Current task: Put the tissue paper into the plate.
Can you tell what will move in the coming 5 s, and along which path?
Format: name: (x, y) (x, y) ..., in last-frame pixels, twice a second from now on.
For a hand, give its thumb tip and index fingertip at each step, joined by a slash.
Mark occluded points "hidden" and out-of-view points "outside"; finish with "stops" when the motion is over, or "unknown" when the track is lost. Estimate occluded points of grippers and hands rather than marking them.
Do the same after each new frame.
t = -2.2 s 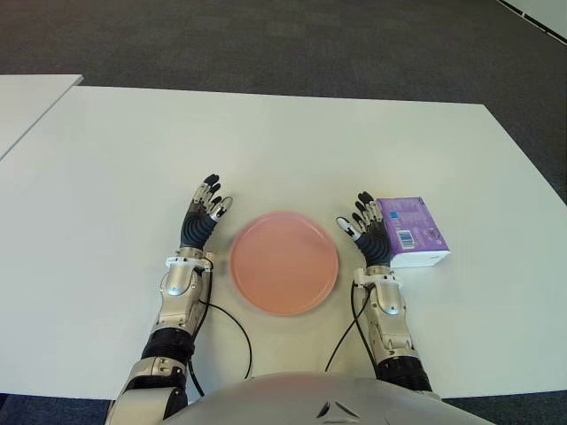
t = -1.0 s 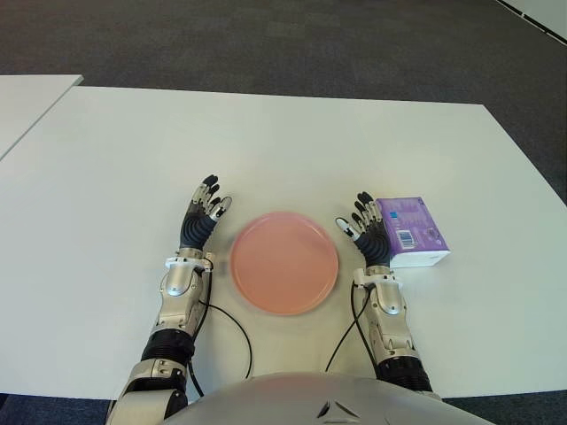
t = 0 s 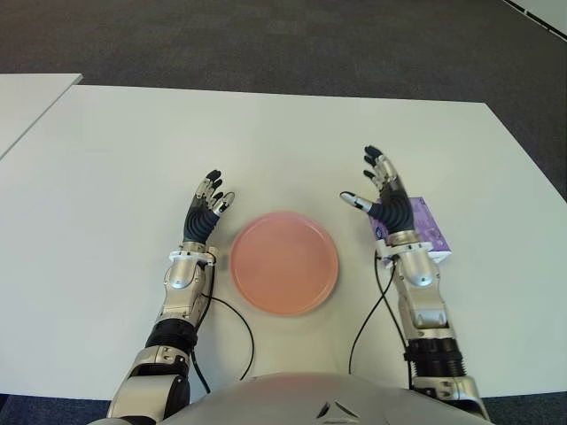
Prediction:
hand on the right: (342, 194)/(368, 147) (364, 166)/(394, 92) (388, 145)/(425, 53) (398, 175)/(405, 102) (395, 178)/(398, 108) (400, 194)/(399, 130) (412, 221)/(404, 164) (425, 248)/(408, 199) (428, 258)/(409, 212) (422, 255)/(405, 210) (414, 249)/(397, 204)

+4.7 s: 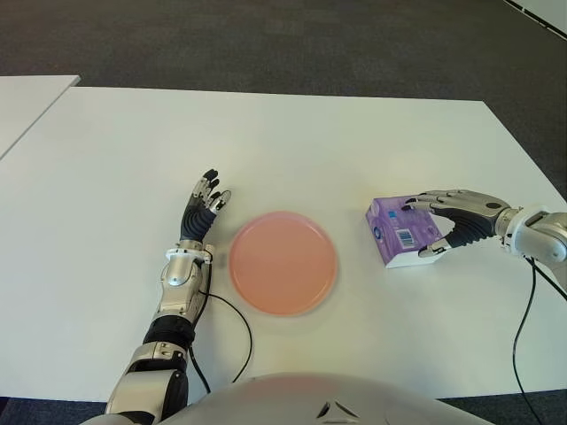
purple tissue pack: (408, 232) (408, 232) (408, 232) (408, 232) (408, 232) (408, 233) (410, 235) (410, 236) (407, 235) (400, 235) (387, 235)
hand on the right: (419, 253)/(402, 208) (411, 247)/(396, 201) (406, 243)/(391, 196) (402, 242)/(388, 194) (407, 249)/(391, 202) (414, 257)/(396, 211) (419, 265)/(400, 218) (417, 267)/(400, 220) (412, 266)/(396, 219) (405, 267)/(390, 218) (394, 271)/(377, 220)

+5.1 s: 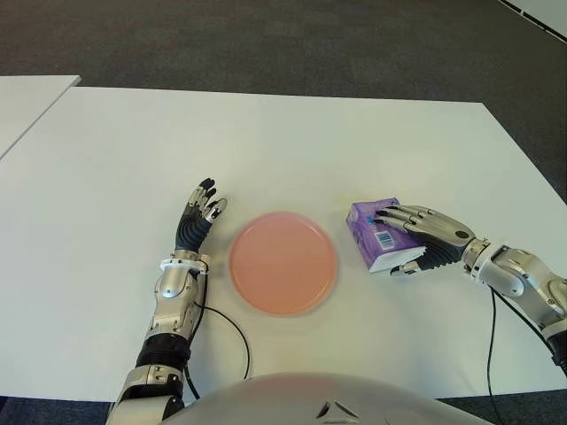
purple tissue pack: (384, 235) (381, 230) (380, 226) (380, 222) (382, 221) (383, 217) (383, 215) (381, 216) (375, 217) (370, 218) (364, 218)
hand on the right: (392, 272)/(374, 220) (388, 272)/(371, 217) (387, 271)/(371, 213) (385, 268)/(372, 210) (383, 265)/(374, 207) (378, 257)/(376, 204) (373, 248)/(376, 201) (371, 246)/(374, 202) (368, 246)/(370, 204) (364, 245)/(366, 205) (354, 245)/(363, 206)

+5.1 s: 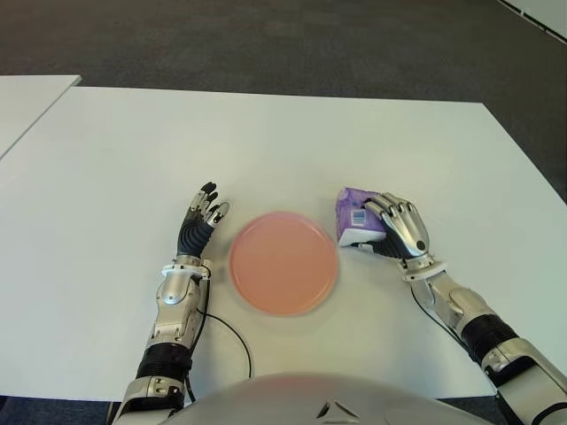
purple tissue pack: (363, 218) (343, 189) (326, 177) (301, 193) (276, 229) (273, 261) (276, 260) (279, 257) stops
hand on the right: (352, 244)/(362, 206) (328, 219)/(347, 180) (309, 208)/(331, 168) (288, 226)/(304, 183) (269, 261)/(275, 214) (269, 292)/(266, 245) (272, 292)/(269, 246) (274, 289)/(272, 243) (274, 287)/(272, 241) (274, 286)/(273, 240) (274, 287)/(269, 237)

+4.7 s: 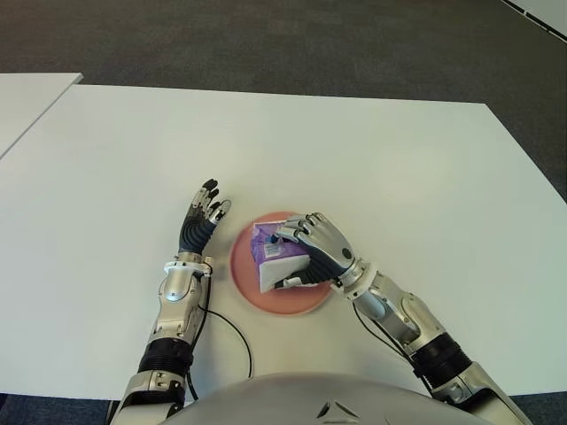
purple tissue pack: (282, 255) (284, 258) (286, 260) (288, 261) (291, 255) (293, 249) stops
hand on the right: (275, 285)/(273, 239) (274, 288)/(267, 235) (273, 291)/(261, 231) (273, 292)/(258, 226) (279, 284)/(267, 219) (288, 265)/(285, 202) (312, 243)/(299, 183) (337, 220)/(312, 163) (361, 214)/(340, 156) (384, 211)/(371, 151) (407, 208)/(402, 147)

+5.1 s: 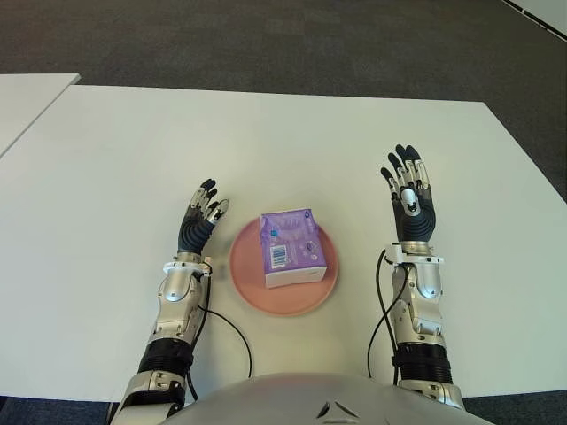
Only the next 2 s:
hand on the right: (412, 207)/(408, 146) (390, 208)/(395, 163) (368, 208)/(381, 179) (350, 205)/(368, 183) (343, 202)/(361, 182)

